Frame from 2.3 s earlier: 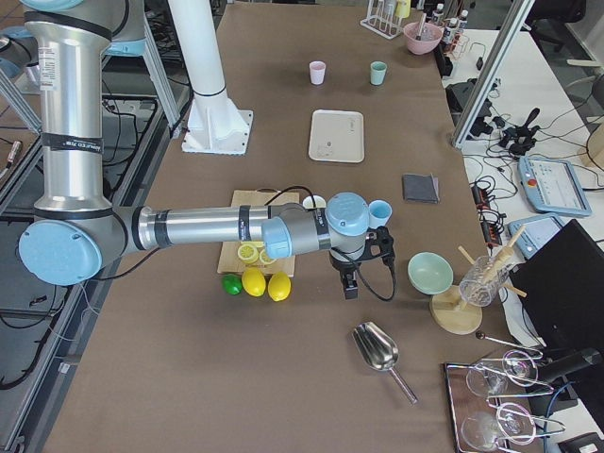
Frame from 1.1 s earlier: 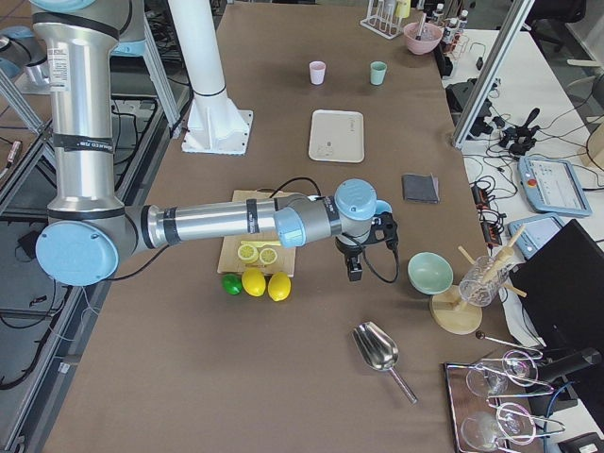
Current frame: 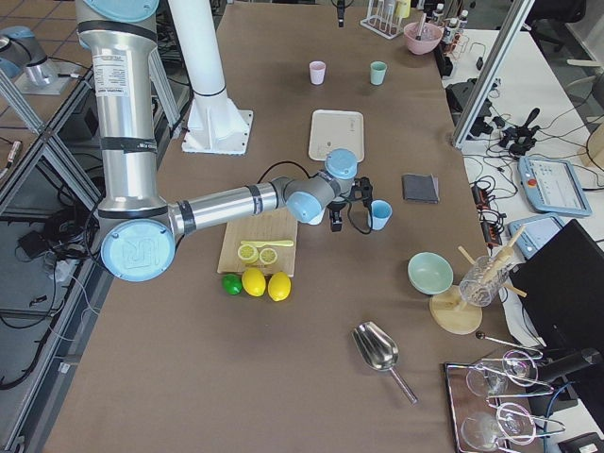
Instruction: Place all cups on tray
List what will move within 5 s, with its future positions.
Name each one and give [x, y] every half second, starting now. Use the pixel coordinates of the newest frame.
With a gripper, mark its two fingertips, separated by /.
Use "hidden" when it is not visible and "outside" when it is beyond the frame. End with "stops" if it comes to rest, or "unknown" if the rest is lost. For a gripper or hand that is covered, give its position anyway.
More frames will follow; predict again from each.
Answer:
cream white cup: [314, 210] [314, 210] [314, 210] [319, 182] [324, 153] [323, 144] stops
pink cup: [317, 73] [317, 73] [317, 73] [317, 73] [317, 73] [320, 76] [325, 82] [327, 92] [330, 102] [332, 113] [332, 113]
right gripper: [336, 232]/[336, 227] [329, 228]/[329, 223] [322, 223]/[322, 217] [327, 192]/[327, 187] [332, 161]/[332, 157] [330, 150]/[330, 146] [328, 147]/[328, 142] [345, 171]/[345, 166] [362, 195]/[362, 190] [379, 220]/[379, 214] [380, 226]/[380, 219]
left gripper: [341, 27]/[341, 25] [339, 32]/[339, 29] [337, 37]/[337, 34] [328, 51]/[328, 48] [319, 65]/[319, 62] [321, 72]/[321, 69] [326, 77]/[326, 74] [332, 83]/[332, 80] [338, 88]/[338, 85] [344, 94]/[344, 91] [356, 76]/[356, 73]

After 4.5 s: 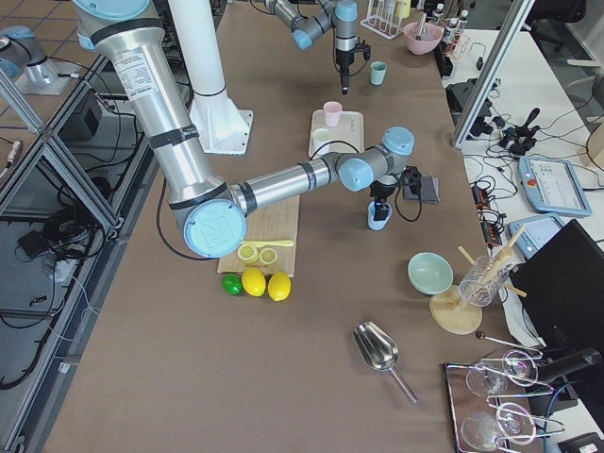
blue cup: [379, 215] [379, 215] [378, 212] [377, 199] [371, 166] [361, 145] [351, 140] [348, 144] stops
green cup: [377, 73] [377, 73] [377, 73] [377, 73] [377, 73] [377, 73] [377, 73] [377, 74] [370, 86] [362, 99] [355, 111]
right gripper: [379, 221]/[379, 215] [380, 226]/[380, 220] [381, 224]/[381, 218] [383, 204]/[382, 199] [375, 170]/[374, 166] [364, 148]/[363, 144] [352, 140]/[352, 136] [348, 137]/[348, 132] [352, 153]/[352, 148] [358, 171]/[358, 166] [363, 188]/[363, 184]
left gripper: [344, 94]/[344, 92] [357, 75]/[357, 72] [365, 59]/[365, 56] [367, 54]/[367, 51] [371, 57]/[371, 55] [375, 63]/[375, 60] [378, 68]/[378, 65] [377, 70]/[377, 67] [369, 81]/[369, 78] [362, 93]/[362, 90] [354, 105]/[354, 102]

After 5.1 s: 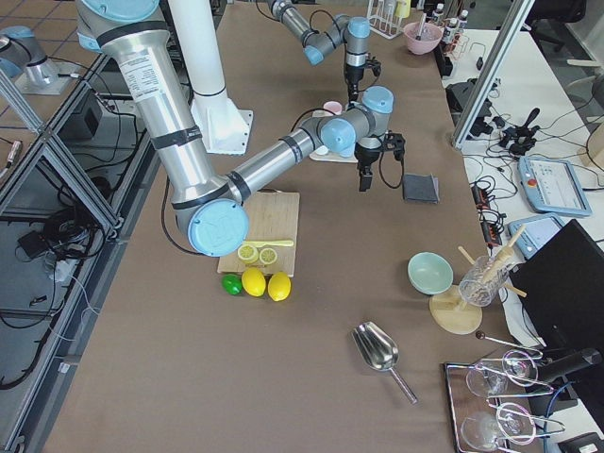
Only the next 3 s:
right gripper: [364, 192]/[364, 187] [361, 212]/[361, 208] [357, 233]/[357, 228] [353, 253]/[353, 248] [349, 267]/[349, 262] [347, 278]/[348, 274] [347, 286]/[348, 281]
left gripper: [353, 108]/[353, 104] [352, 76]/[352, 73] [351, 45]/[351, 42] [350, 19]/[350, 16] outside outside outside

